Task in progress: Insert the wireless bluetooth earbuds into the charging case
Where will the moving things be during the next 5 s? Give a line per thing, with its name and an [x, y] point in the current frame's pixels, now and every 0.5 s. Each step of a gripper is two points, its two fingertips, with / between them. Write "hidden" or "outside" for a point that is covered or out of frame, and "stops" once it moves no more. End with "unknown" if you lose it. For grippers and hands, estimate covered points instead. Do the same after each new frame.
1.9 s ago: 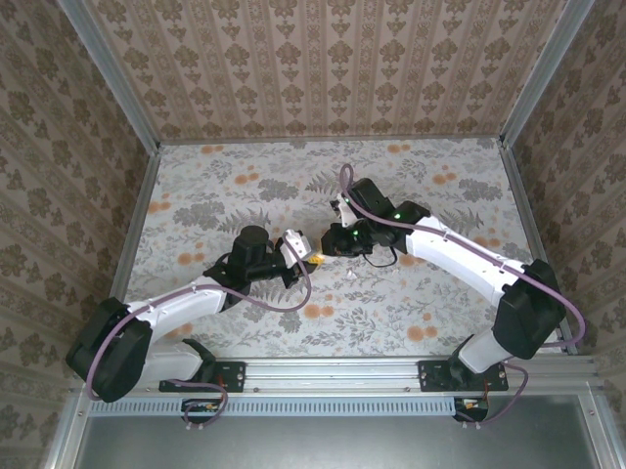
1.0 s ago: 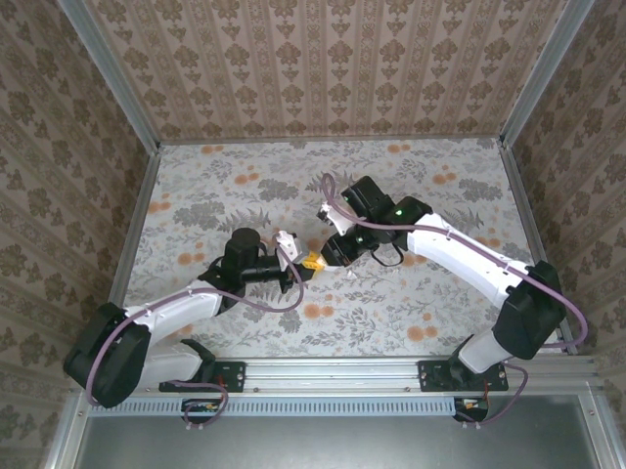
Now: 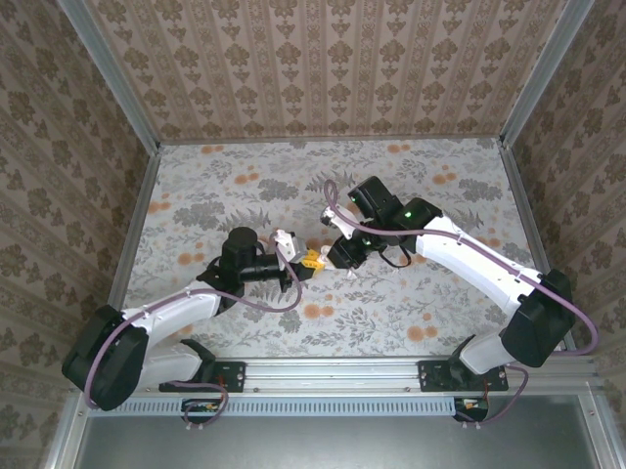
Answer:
white earbud charging case: [328, 259] [329, 258] [321, 251] [306, 248] [300, 249] [299, 250] [298, 250] [299, 250] stops
robot's left gripper: [321, 261]/[322, 264] [322, 261]/[323, 264] [317, 254]/[319, 257] [297, 254]/[298, 257] [291, 257]/[293, 260] stops
robot's right gripper: [330, 258]/[334, 254] [332, 261]/[336, 257] [348, 241]/[359, 235] [352, 273]/[363, 269] [345, 271]/[355, 268] [347, 273]/[355, 270] [351, 272]/[360, 270] [353, 280]/[366, 282] [348, 279]/[359, 281] stops

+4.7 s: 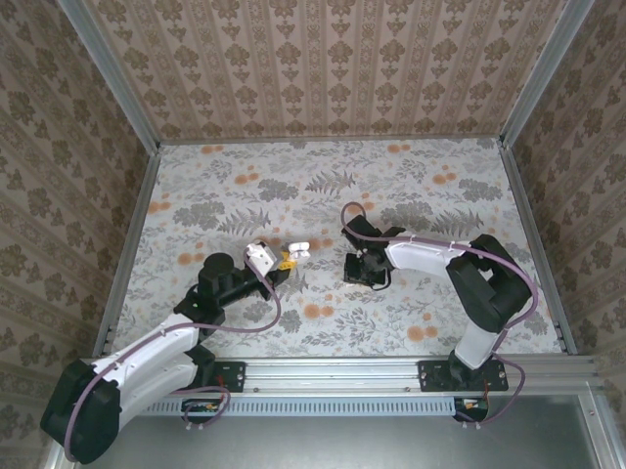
white earbud charging case: [299, 250] [307, 251] [314, 252] [319, 253] [319, 254] [319, 255] [319, 254] [319, 248] [321, 244] stops
robot's left gripper: [290, 258]/[292, 261] [293, 260]/[295, 263] [308, 258]/[309, 261] [310, 258]/[311, 260] [312, 257]/[313, 260] [312, 257]/[313, 260] [312, 257]/[313, 260] [312, 251]/[313, 254] stops
robot's right gripper: [350, 280]/[356, 282] [356, 268]/[359, 268] [345, 245]/[347, 243] [335, 246]/[337, 244] [332, 248]/[334, 246] [329, 252]/[331, 250] [325, 257]/[331, 250] [319, 253]/[331, 242] [331, 231]/[346, 222] [334, 237]/[346, 234] [332, 244]/[343, 239]

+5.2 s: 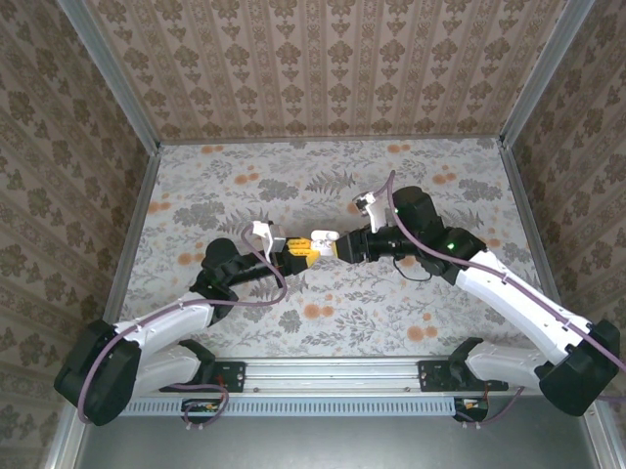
white earbud charging case: [325, 243] [325, 243] [326, 243] [326, 243] [327, 243] [330, 243] [323, 227] [323, 215] [330, 233] [330, 233] hidden
robot's left gripper: [315, 248]/[316, 251] [316, 248]/[317, 251] [316, 249]/[317, 251] [316, 248]/[317, 251] [317, 248]/[318, 251] [322, 245]/[323, 248] [321, 242]/[321, 245] [320, 217]/[322, 218] [314, 230]/[327, 232] [216, 235]/[237, 229] [203, 268]/[221, 257]
robot's right gripper: [332, 247]/[343, 241] [335, 246]/[345, 241] [336, 246]/[345, 241] [339, 244]/[349, 239] [348, 219]/[357, 220] [329, 223]/[333, 225] [336, 232]/[342, 232] [363, 233]/[375, 234] [359, 243]/[373, 244] [277, 240]/[296, 229] [253, 250]/[271, 236]

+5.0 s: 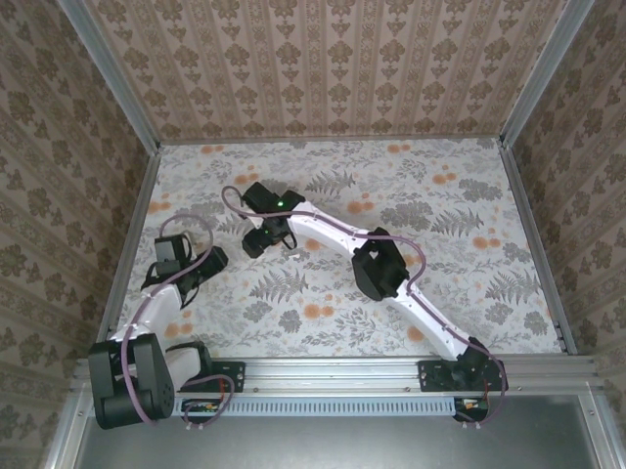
robot's left gripper: [203, 268]/[221, 257] [205, 268]/[222, 257] [228, 241]/[246, 240] [288, 213]/[303, 226] [297, 197]/[309, 205] [303, 195]/[312, 202] [306, 195]/[316, 203] [310, 196]/[312, 197] [299, 190]/[301, 191] [303, 195]/[304, 196] [308, 192]/[309, 194]
robot's right gripper: [253, 251]/[271, 236] [257, 253]/[268, 243] [277, 225]/[290, 224] [291, 190]/[302, 195] [298, 191]/[308, 198] [299, 190]/[310, 197] [301, 192]/[312, 200] [303, 192]/[314, 200] [318, 181]/[332, 190] [316, 174]/[322, 179] [307, 185]/[309, 187]

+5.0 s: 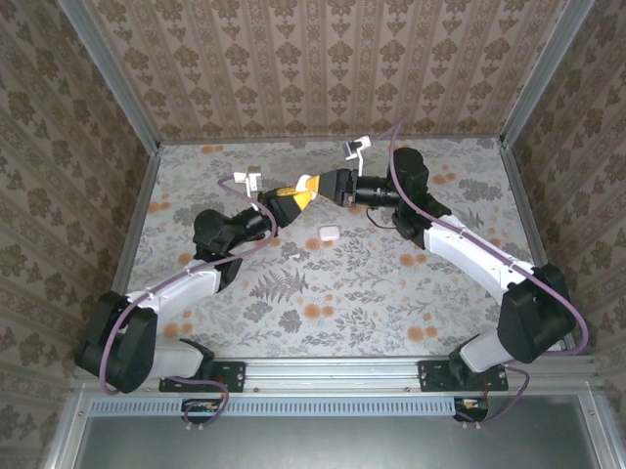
rounded white earbud charging case: [306, 186] [306, 195] [311, 205] [313, 204] [316, 206] [311, 212] [296, 216] [278, 225] [268, 237] stops
robot's left gripper: [308, 192]/[309, 194] [300, 194]/[302, 200] [304, 203]/[305, 210] [317, 209]/[317, 213] [317, 211]/[317, 214] [319, 220]/[319, 223] [312, 224]/[312, 228] [277, 231]/[279, 235] [267, 243]/[270, 247] stops
robot's right gripper: [307, 185]/[309, 187] [307, 193]/[309, 193] [312, 204]/[314, 202] [316, 203]/[318, 201] [317, 203]/[321, 200] [319, 201]/[323, 199] [326, 196]/[332, 198] [327, 226]/[338, 228] [290, 265]/[302, 268] [286, 255]/[301, 258] [287, 246]/[301, 249]

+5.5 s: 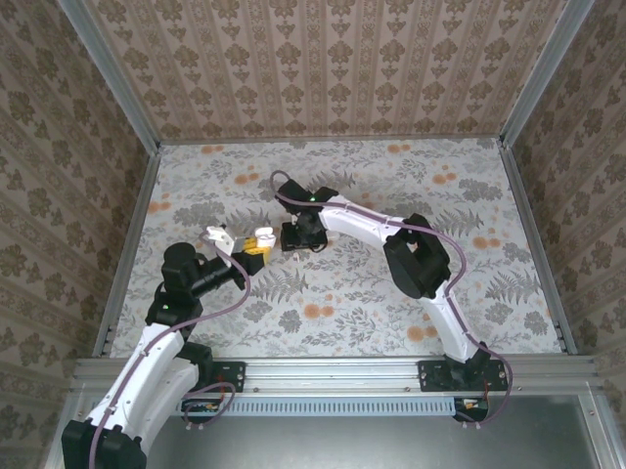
rounded white earbud charging case: [265, 237] [265, 237] [265, 237] [282, 236] [300, 234] [307, 230] [311, 225] [314, 222] stops
robot's left gripper: [264, 244]/[268, 248] [264, 244]/[268, 248] [265, 244]/[268, 248] [266, 242]/[269, 246] [296, 242]/[299, 246] [316, 231]/[318, 236] stops
robot's right gripper: [289, 248]/[302, 247] [291, 258]/[303, 255] [295, 257]/[302, 255] [308, 249]/[311, 248] [327, 208]/[330, 208] [321, 203]/[323, 202] [314, 217]/[316, 216] [318, 218]/[319, 217] [316, 220]/[317, 219] [315, 224]/[321, 219] [315, 228]/[324, 220]

